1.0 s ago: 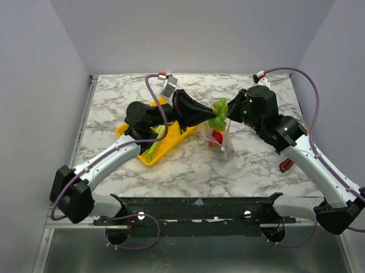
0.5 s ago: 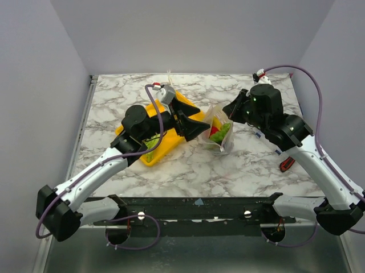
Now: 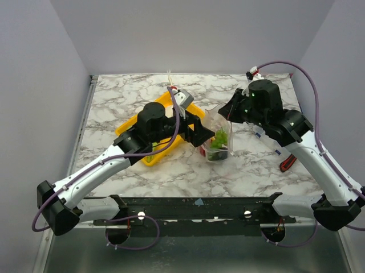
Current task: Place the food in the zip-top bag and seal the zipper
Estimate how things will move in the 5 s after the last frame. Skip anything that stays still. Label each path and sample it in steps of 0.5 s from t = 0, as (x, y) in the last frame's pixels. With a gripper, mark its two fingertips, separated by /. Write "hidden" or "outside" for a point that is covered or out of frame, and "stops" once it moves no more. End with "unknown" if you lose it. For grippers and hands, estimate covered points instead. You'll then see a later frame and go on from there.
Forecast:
clear zip-top bag: (217, 136) (206, 137) (200, 141) (200, 143) (200, 143) (195, 148) (193, 151) (178, 157) (181, 152) (181, 158) (187, 159)
green grape bunch: (218, 140) (207, 143) (204, 148) (208, 152) (209, 154) hidden (195, 154) (175, 159) (176, 154) (178, 160) (181, 163)
red pepper: (205, 149) (203, 138) (206, 139) hidden hidden hidden hidden (174, 165) (185, 154) (187, 162) (189, 163)
dark purple eggplant: (216, 155) (200, 151) (193, 153) hidden hidden (192, 161) (189, 160) (162, 164) (164, 156) (168, 158) (169, 159)
yellow banana: hidden (216, 136) (219, 138) hidden hidden hidden hidden (177, 177) (189, 166) (192, 174) (196, 173)
orange carrot: hidden hidden hidden hidden hidden hidden hidden (159, 183) (174, 174) (176, 182) (176, 179)
robot's left gripper: (200, 119)/(214, 131) (205, 118)/(205, 118) (207, 119)/(206, 119) (209, 116)/(209, 116) (209, 118)/(209, 118) (188, 109)/(192, 124) (163, 122)/(172, 139) (164, 132)/(175, 148) (169, 131)/(174, 137) (171, 128)/(174, 135) (178, 136)/(178, 136)
robot's right gripper: (219, 111)/(219, 111) (214, 116)/(222, 113) (212, 128)/(220, 106) (187, 162)/(181, 139) (187, 146)/(184, 138) (189, 148)/(189, 148) (184, 144)/(184, 144) (179, 130)/(179, 130) (179, 133)/(179, 133) (182, 134)/(182, 134) (178, 144)/(189, 129)

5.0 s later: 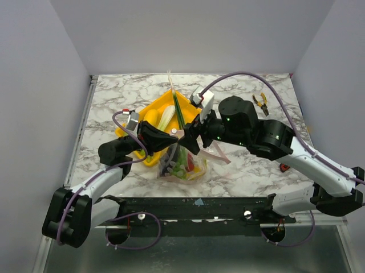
clear zip-top bag: (187, 159) (188, 164) (188, 165) (188, 165) (187, 165) (188, 164) (182, 151) (176, 150) (189, 152) (219, 149) (225, 148)
green grape bunch: (181, 163) (180, 167) (180, 168) (179, 169) (179, 169) (181, 168) (175, 156) (172, 155) (179, 157) (210, 144) (218, 141)
red pepper: (189, 163) (189, 166) (189, 166) (189, 164) (188, 168) (190, 167) (186, 156) (182, 155) (188, 157) (217, 153) (225, 152)
dark purple eggplant: (169, 159) (168, 163) (168, 164) (168, 166) (167, 168) (169, 165) (165, 148) (160, 150) (170, 149) (205, 137) (212, 134)
yellow banana: (196, 173) (194, 176) (192, 177) (191, 178) (192, 178) (194, 178) (193, 168) (192, 164) (194, 168) (210, 162) (214, 161)
orange carrot: (176, 179) hidden hidden hidden (176, 185) (180, 185) (185, 176) (180, 175) (181, 176) (194, 156) (197, 152)
robot's left gripper: (178, 137)/(178, 137) (178, 145)/(178, 145) (178, 147)/(178, 147) (178, 148)/(178, 148) (178, 142)/(177, 153) (178, 139)/(178, 139) (160, 121)/(160, 122) (155, 119)/(155, 119) (189, 118)/(189, 118) (233, 104)/(238, 108) (198, 84)/(215, 97)
robot's right gripper: (177, 142)/(190, 126) (174, 136)/(181, 122) (174, 146)/(177, 137) (173, 143)/(173, 143) (171, 140)/(171, 140) (173, 136)/(173, 136) (191, 136)/(191, 135) (209, 144)/(209, 144) (212, 142)/(230, 134) (238, 112)/(260, 113) (255, 107)/(278, 109)

